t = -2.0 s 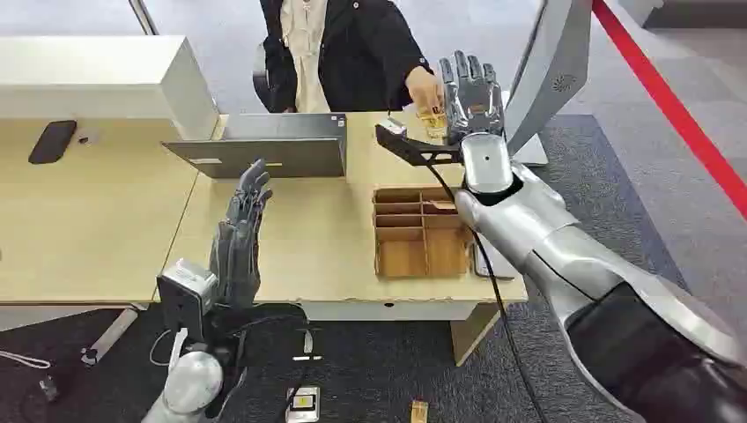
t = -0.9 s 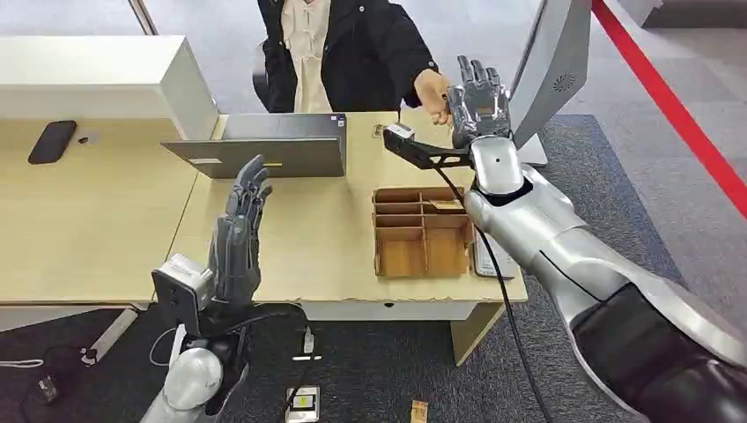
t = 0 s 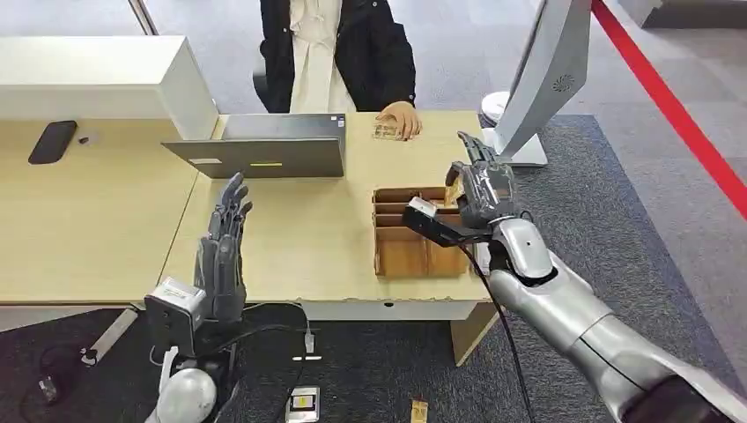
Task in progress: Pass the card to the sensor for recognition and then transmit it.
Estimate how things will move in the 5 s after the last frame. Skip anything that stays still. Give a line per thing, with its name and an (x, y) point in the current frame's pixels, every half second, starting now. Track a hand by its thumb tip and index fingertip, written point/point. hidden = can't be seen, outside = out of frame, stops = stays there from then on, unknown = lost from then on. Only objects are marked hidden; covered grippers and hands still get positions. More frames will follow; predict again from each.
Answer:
yellow card: (455, 190) (479, 189) (500, 197) (499, 216) (499, 234) (498, 247) (504, 244) (517, 248) (517, 256) stops
left robot hand: (225, 237)/(239, 175) (230, 242)/(245, 178) (225, 236)/(238, 173) (229, 236)/(244, 172) (234, 235)/(250, 171) (238, 235)/(255, 171) (238, 235)/(257, 171) (236, 233)/(254, 169) (238, 233)/(256, 171) stops
right robot hand: (459, 193)/(449, 181) (484, 192)/(475, 178) (505, 201)/(496, 188) (504, 219)/(495, 208) (503, 238)/(494, 227) (502, 251)/(492, 242) (506, 247)/(497, 239) (519, 249)/(510, 241) (519, 257)/(511, 251) (516, 259)/(507, 254) (514, 257)/(505, 250)

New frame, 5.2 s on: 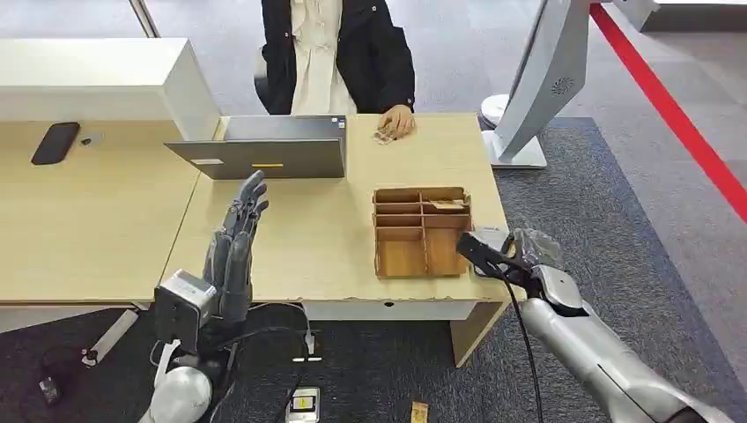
yellow card: (514, 251) (501, 195) (470, 145) (446, 121) (451, 114) (464, 110) (451, 113) (419, 120) (394, 126) (390, 128) (391, 133)
left robot hand: (242, 235)/(260, 172) (238, 233)/(256, 171) (239, 234)/(257, 166) (251, 228)/(273, 158) (259, 225)/(282, 156) (265, 224)/(289, 155) (265, 228)/(289, 160) (262, 237)/(285, 171) stops
right robot hand: (514, 256)/(504, 249) (504, 199)/(494, 190) (474, 151)/(463, 137) (451, 125)/(441, 111) (461, 121)/(457, 95) (478, 122)/(482, 80) (473, 151)/(479, 94) (454, 197)/(458, 128) (436, 234)/(440, 157) (425, 228)/(433, 160) (425, 208)/(435, 145)
seated person's right hand (image side): (381, 126)/(390, 133) (376, 120)/(391, 131) (404, 68)/(420, 92) (417, 99)/(432, 113) (434, 110)/(447, 114) (452, 110)/(465, 107) (444, 111)/(455, 109) (416, 114)/(425, 117) (394, 116)/(401, 124) (393, 118)/(400, 125) (391, 123)/(403, 130)

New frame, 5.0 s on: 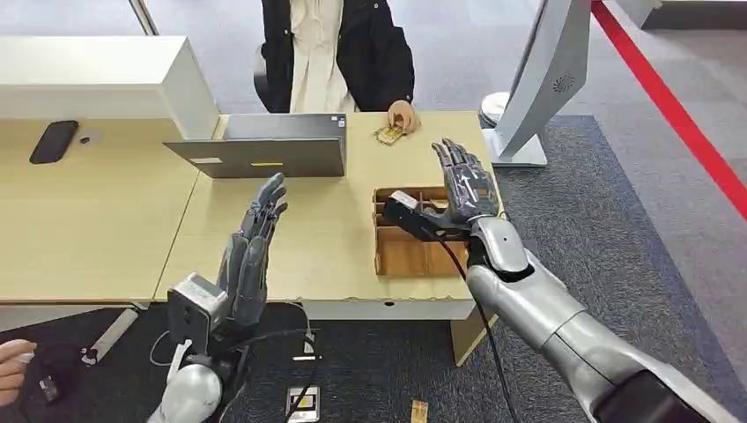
left robot hand: (258, 240)/(280, 174) (254, 237)/(277, 173) (254, 235)/(276, 172) (254, 236)/(275, 172) (251, 237)/(271, 171) (247, 237)/(266, 169) (245, 240)/(265, 171) (246, 241)/(266, 171) (248, 239)/(269, 168) (251, 239)/(274, 168) (256, 239)/(280, 170)
right robot hand: (425, 208)/(435, 145) (430, 215)/(440, 155) (439, 219)/(445, 161) (446, 220)/(448, 164) (444, 215)/(445, 176) (440, 209)/(440, 190) (440, 209)/(437, 195) (437, 190)/(433, 174) (431, 184)/(429, 145) (426, 191)/(427, 137) (429, 215)/(430, 159)
bystander's hand: (34, 345)/(25, 365) (33, 355)/(23, 376) (41, 359)/(30, 379) (41, 361)/(31, 381) (36, 364)/(28, 384) (30, 367)/(25, 387) outside outside outside outside (18, 378)/(11, 392)

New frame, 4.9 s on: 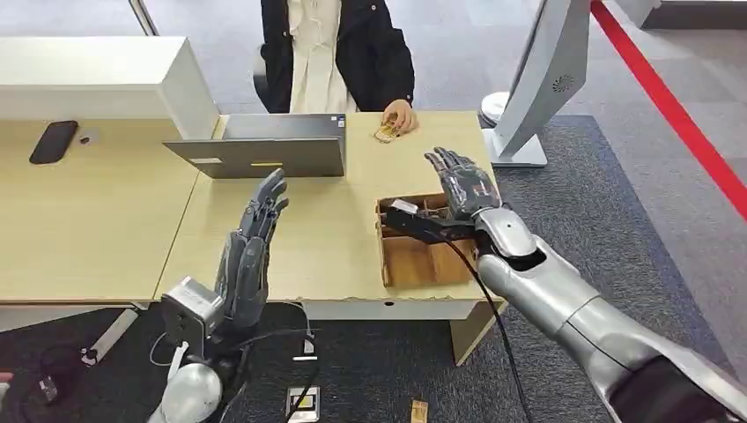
brown card: (451, 208) (451, 208) (451, 208) (451, 208) (451, 208) (451, 208) (451, 208) (452, 208) (456, 207) (453, 159) (427, 129)
right robot hand: (425, 213)/(427, 155) (444, 224)/(441, 175) (463, 220)/(465, 174) (474, 211)/(470, 200) (474, 211)/(472, 188) (467, 215)/(465, 172) (462, 215)/(457, 176) (459, 214)/(452, 186) (459, 212)/(454, 195) (456, 164)/(450, 145) (431, 132)/(424, 112)
bystander's hand: (11, 375)/(6, 388) (49, 389)/(33, 408) (48, 395)/(36, 412) (39, 386)/(29, 405) (29, 373)/(15, 395) (24, 368)/(12, 389) (19, 364)/(10, 383) (19, 367)/(12, 383) outside outside outside

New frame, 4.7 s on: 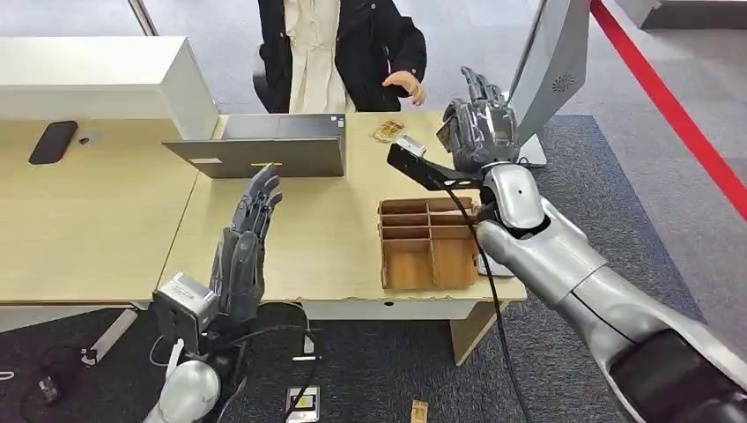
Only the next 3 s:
brown card: (448, 136) (413, 124) hidden hidden hidden (395, 122) (391, 124)
left robot hand: (249, 234)/(272, 165) (261, 231)/(287, 162) (267, 233)/(293, 162) (251, 239)/(271, 171) (235, 246)/(250, 179) (221, 251)/(232, 186) (216, 249)/(228, 185)
right robot hand: (452, 139)/(446, 119) (417, 127)/(410, 107) (403, 122)/(398, 92) (396, 178)/(411, 129) (389, 234)/(424, 167) (383, 282)/(433, 198) (382, 295)/(429, 205)
seated person's right hand (image side): (384, 84)/(413, 97) outside (389, 136)/(402, 130) (390, 127)/(402, 125) (391, 118)/(403, 121) (390, 112)/(403, 118) (381, 118)/(398, 125)

